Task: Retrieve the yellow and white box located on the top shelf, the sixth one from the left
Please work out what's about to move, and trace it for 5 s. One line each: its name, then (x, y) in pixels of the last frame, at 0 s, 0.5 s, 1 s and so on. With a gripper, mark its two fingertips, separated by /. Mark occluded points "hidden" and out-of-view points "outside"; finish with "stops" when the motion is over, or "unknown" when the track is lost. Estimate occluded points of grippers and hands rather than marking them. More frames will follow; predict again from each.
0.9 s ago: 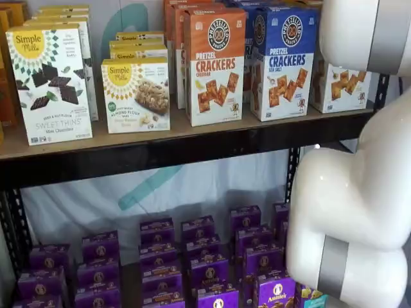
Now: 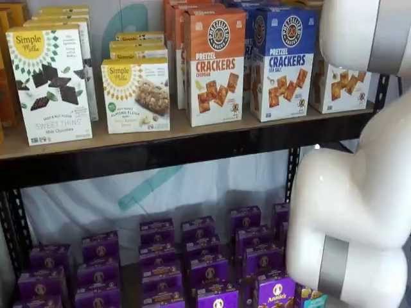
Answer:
robot gripper: outside outside outside (343, 41)/(401, 41) (340, 38)/(398, 38) (338, 36)/(395, 36) (337, 35)/(393, 35) (336, 34)/(392, 34) (336, 34)/(390, 34) (336, 34)/(387, 34) (335, 34)/(384, 34)

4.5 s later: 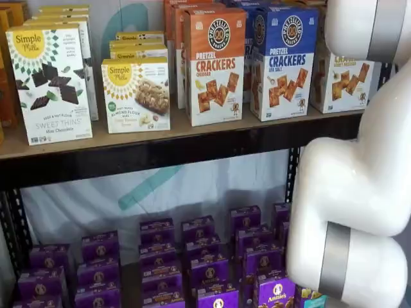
yellow and white pretzel cracker box: (345, 59) (345, 59) (345, 60) (345, 60) (345, 60) (345, 60) (346, 60) (345, 59) (350, 60) (354, 62) (356, 65)
robot gripper: (336, 34)/(387, 34) (335, 34)/(384, 34) (334, 34)/(382, 34) (334, 34)/(380, 34) (334, 34)/(380, 34) (334, 34)/(381, 34) (335, 34)/(381, 34) (335, 33)/(382, 35) (341, 33)/(388, 37) (345, 34)/(392, 38) (348, 35)/(397, 40)

